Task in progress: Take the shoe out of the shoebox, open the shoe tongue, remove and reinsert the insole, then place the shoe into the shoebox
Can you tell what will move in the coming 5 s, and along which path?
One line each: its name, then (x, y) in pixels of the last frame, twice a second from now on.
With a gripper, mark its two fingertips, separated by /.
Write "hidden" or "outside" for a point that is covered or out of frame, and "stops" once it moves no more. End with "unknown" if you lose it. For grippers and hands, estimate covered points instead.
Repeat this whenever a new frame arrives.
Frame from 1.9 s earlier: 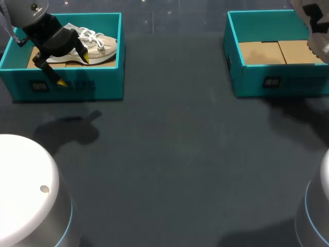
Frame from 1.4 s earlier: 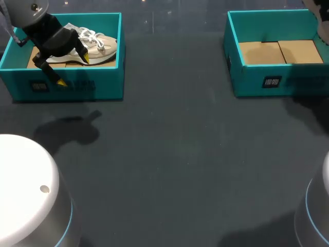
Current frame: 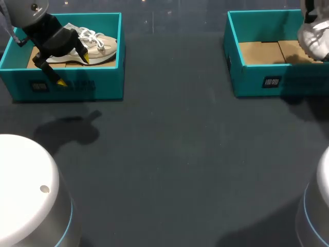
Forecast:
white and beige sneaker: (319, 27) (310, 27) (302, 27) (296, 27) (295, 27) (294, 27) (292, 32) (290, 40) (288, 48) (288, 52) (286, 58)

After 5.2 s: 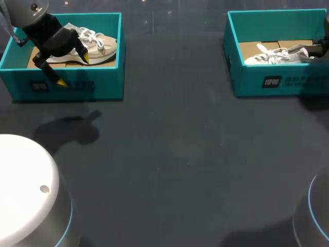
robot's left gripper: (85, 65)/(66, 85) (85, 65)/(66, 85) (85, 65)/(66, 85) (85, 65)/(66, 85) (85, 65)/(66, 85) (85, 65)/(66, 85) (85, 65)/(66, 85) (85, 65)/(66, 85) (85, 65)/(66, 85) (74, 58)/(50, 74) (62, 44)/(36, 54)
robot's right gripper: (328, 61)/outside (323, 65)/(327, 64) (320, 69)/(324, 69) (319, 70)/(324, 70) (316, 68)/(325, 67) (312, 65)/outside (310, 53)/outside (309, 40)/outside (307, 36)/outside stops

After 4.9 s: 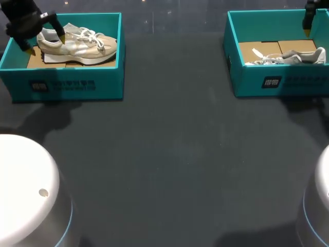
tan sneaker with white laces: (77, 46) (77, 46) (77, 46) (77, 46) (77, 46) (77, 46) (77, 46) (77, 46) (77, 46) (76, 48) (71, 37)
robot's left gripper: (62, 43)/(36, 54) (53, 45)/(27, 51) (52, 33)/(25, 36) (43, 25)/(18, 28) (46, 22)/(22, 23) (47, 27)/(23, 28) (50, 34)/(29, 35) (49, 41)/(32, 41) (48, 46)/(34, 45) (41, 48)/(37, 48) (37, 41)/(33, 41)

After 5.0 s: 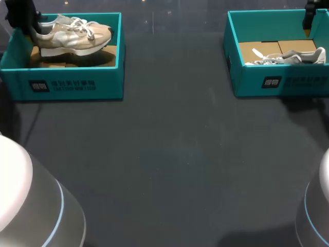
tan sneaker with white laces: (71, 37) (66, 19) (66, 16) (77, 30) (87, 45) (109, 77) (116, 88) (155, 124) (184, 142) (198, 161) (197, 167)
robot's left gripper: (37, 41)/(33, 41) (31, 23)/(26, 24) (24, 15)/(20, 15) (26, 23)/(21, 23) (41, 50)/(35, 50) (56, 76)/(50, 76) (62, 84)/(56, 84) (102, 112)/(96, 111) (130, 132)/(125, 131) (147, 147)/(142, 146) (148, 153)/(143, 152)

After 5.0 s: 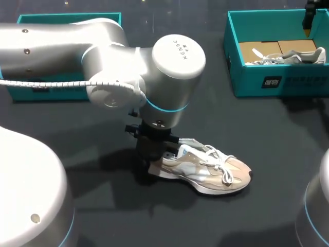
robot's left gripper: (148, 153)/(143, 152) (148, 157)/(143, 156) (156, 157)/(141, 154) (161, 139)/(131, 142) (143, 123)/(111, 132) (119, 123)/(92, 140) (110, 121)/(85, 142) (99, 126)/(80, 148) (92, 135)/(78, 158) (88, 141)/(79, 164) (89, 143)/(81, 167)

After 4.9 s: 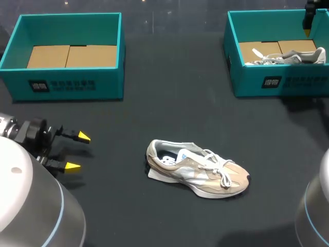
robot's left gripper: (89, 144)/(80, 167) (90, 143)/(81, 166) (97, 142)/(89, 164) (104, 141)/(97, 164) (115, 142)/(107, 165) (125, 142)/(117, 165) (134, 142)/(127, 166) (143, 144)/(136, 166) (151, 146)/(143, 168) (156, 147)/(148, 169) (162, 149)/(154, 171)

